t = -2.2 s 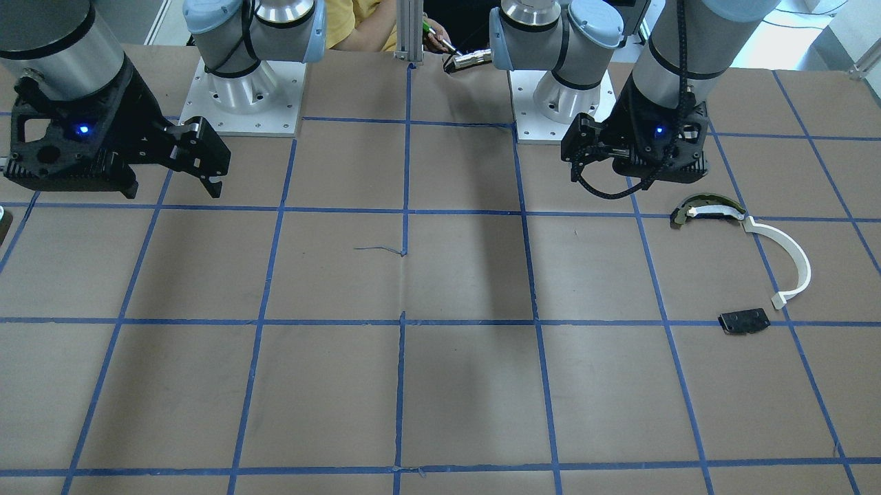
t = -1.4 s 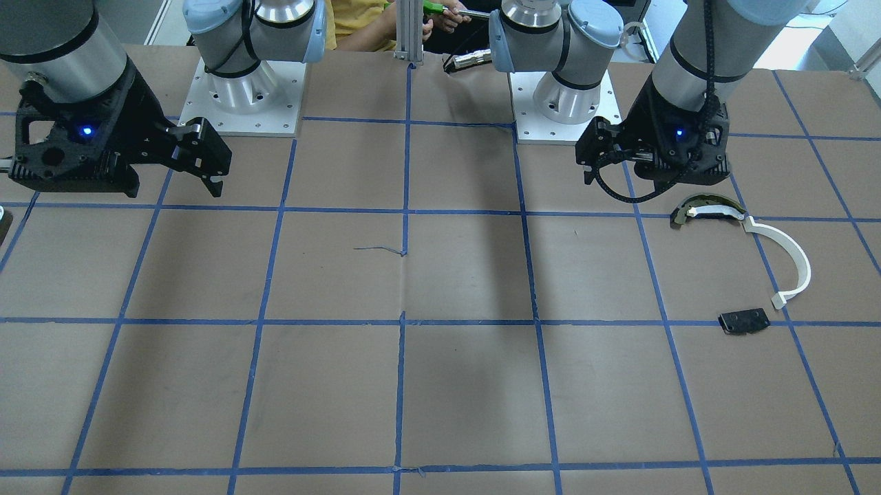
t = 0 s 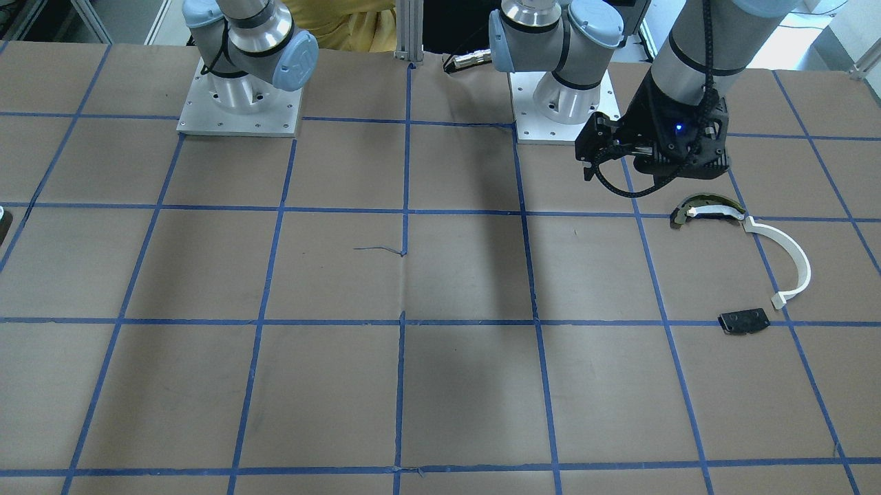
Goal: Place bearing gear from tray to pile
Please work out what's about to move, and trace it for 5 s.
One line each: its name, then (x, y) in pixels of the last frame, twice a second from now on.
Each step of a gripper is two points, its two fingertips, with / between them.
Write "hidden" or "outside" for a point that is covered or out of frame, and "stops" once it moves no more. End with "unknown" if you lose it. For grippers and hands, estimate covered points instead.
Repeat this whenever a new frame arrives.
robot's right gripper: outside outside outside outside outside outside outside outside outside outside (134, 341)/(118, 339)

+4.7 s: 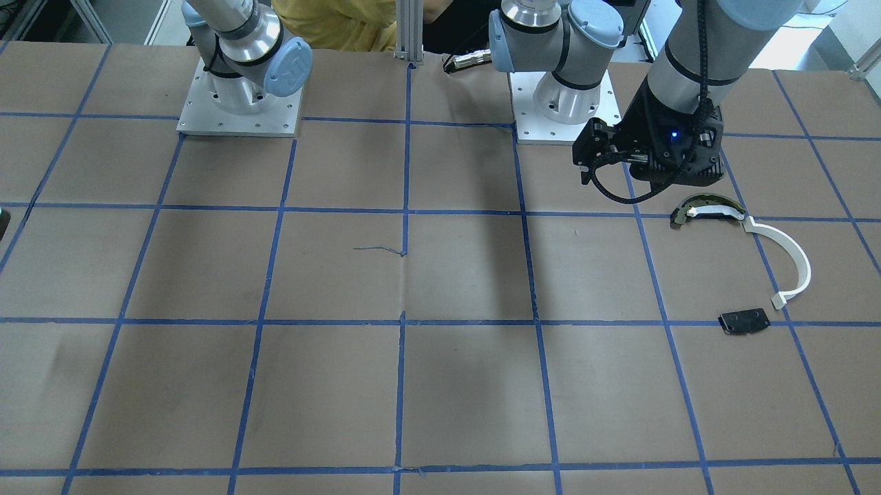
robot's left gripper: (647, 188)/(585, 182) (649, 189)/(587, 183) (649, 189)/(587, 183) (649, 194)/(587, 190) (641, 213)/(580, 208) (553, 260)/(497, 252) (492, 296)/(442, 285) (477, 312)/(431, 300) (472, 318)/(431, 307) (463, 319)/(439, 312) (461, 323)/(449, 319)
robot's right gripper: outside (221, 340)/(206, 338) (411, 312)/(398, 310) (455, 304)/(438, 300) (416, 321)/(363, 319) (158, 331)/(94, 326) outside outside outside outside outside

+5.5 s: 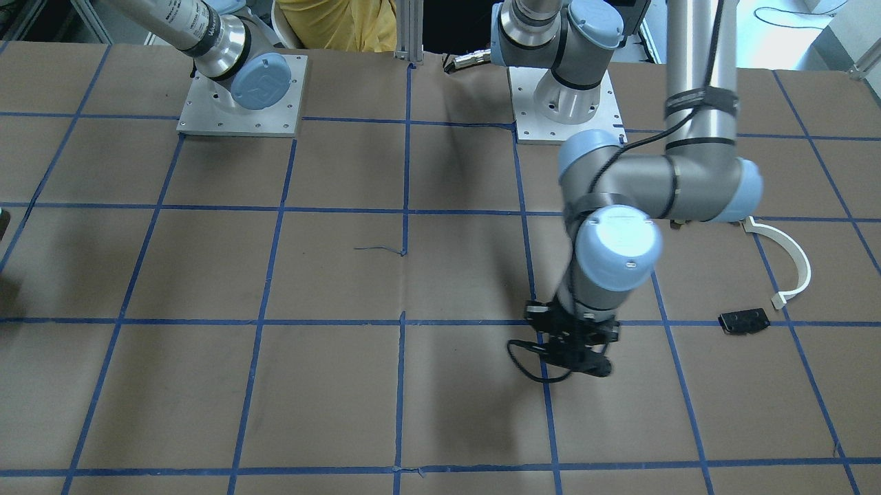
robot's left gripper: (562, 342)/(548, 338) (713, 328)/(699, 326) (758, 302)/(745, 300) (766, 281)/(754, 279) (756, 277)/(746, 275) (753, 274)/(736, 271) (765, 271)/(724, 266) (718, 309)/(666, 303) (551, 304)/(499, 301) (479, 297)/(429, 290) (468, 306)/(421, 299)
robot's right gripper: outside outside (3, 302)/outside (250, 322)/(235, 322) (414, 298)/(401, 297) (432, 294)/(411, 293) (361, 294)/(305, 294) (231, 206)/(156, 203) (219, 165)/(142, 164) (204, 195)/(124, 195) (208, 203)/(130, 202)

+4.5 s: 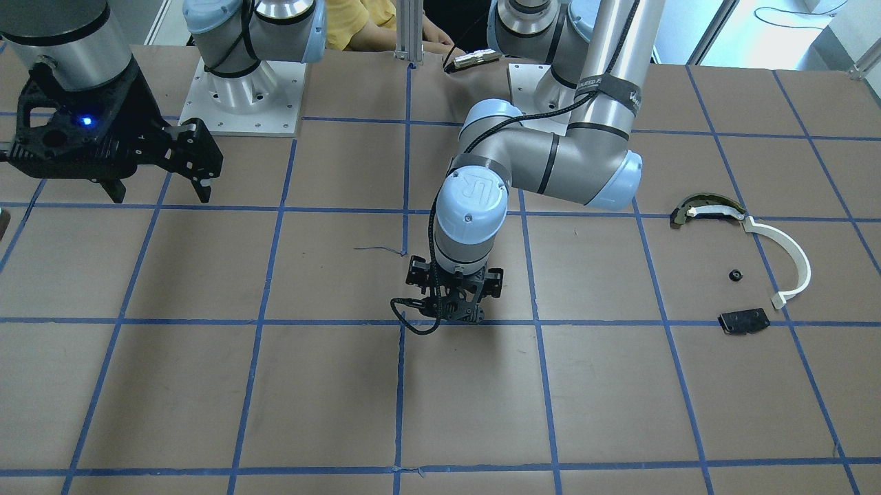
robot's left gripper: (478, 298)/(428, 290) (468, 307)/(421, 299) (463, 309)/(423, 302) (450, 308)/(434, 306) (466, 318)/(450, 316) (597, 352)/(580, 351) (732, 335)/(714, 332) (774, 284)/(758, 282) (748, 273)/(734, 271) (730, 278)/(717, 276) (730, 276)/(717, 274)
robot's right gripper: (204, 196)/(124, 196) (208, 203)/(131, 202) (211, 203)/(135, 198) (213, 205)/(138, 200) (211, 206)/(135, 201) (210, 206)/(135, 201) (210, 206)/(135, 201) (214, 205)/(140, 200) stops

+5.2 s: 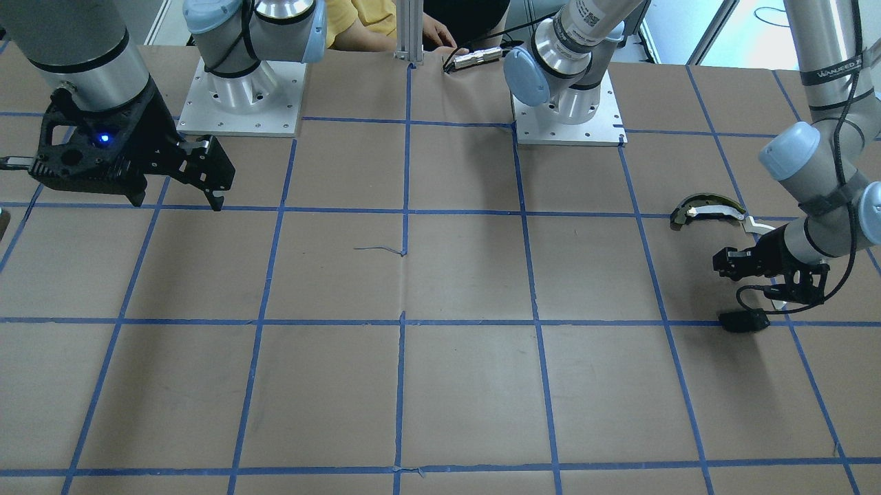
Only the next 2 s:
robot's left gripper: (730, 275)/(717, 273) (736, 271)/(712, 268) (765, 273)/(720, 268) (756, 266)/(697, 259) (678, 222)/(613, 219)

